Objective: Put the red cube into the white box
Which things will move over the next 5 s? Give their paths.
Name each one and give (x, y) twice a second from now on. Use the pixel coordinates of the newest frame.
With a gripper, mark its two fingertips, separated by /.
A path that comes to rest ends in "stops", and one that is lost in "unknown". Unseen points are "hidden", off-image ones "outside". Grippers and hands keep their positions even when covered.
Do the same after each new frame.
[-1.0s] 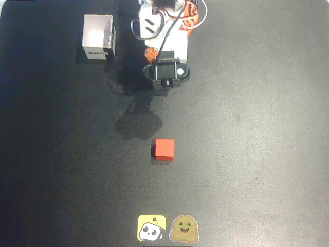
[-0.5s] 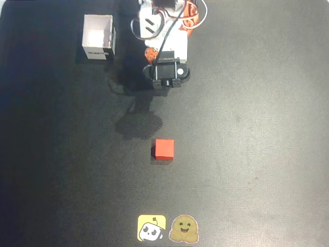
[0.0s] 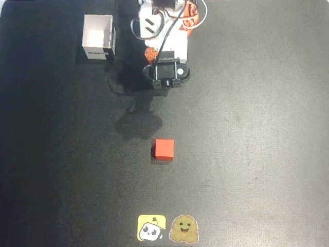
red cube: (164, 149) (164, 149) (164, 149) (164, 149) (164, 149) (164, 149) hidden (125, 85) (108, 51) (97, 28) (97, 36)
gripper: (163, 90)/(163, 90) (163, 90)/(163, 90) (161, 107)/(161, 107) (164, 154)/(164, 150) (174, 168)/(176, 151) (170, 168)/(171, 158) (161, 162)/(164, 152) (119, 117)/(128, 110) (75, 36)/(87, 34) (74, 30)/(85, 28) (70, 31)/(87, 28)

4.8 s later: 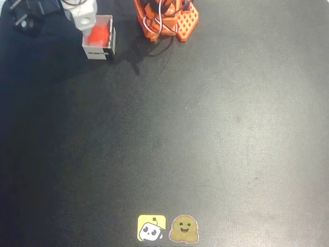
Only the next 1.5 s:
gripper: (72, 31)/(89, 28) (67, 60)/(68, 60) (146, 115)/(146, 115) (156, 108)/(156, 108)

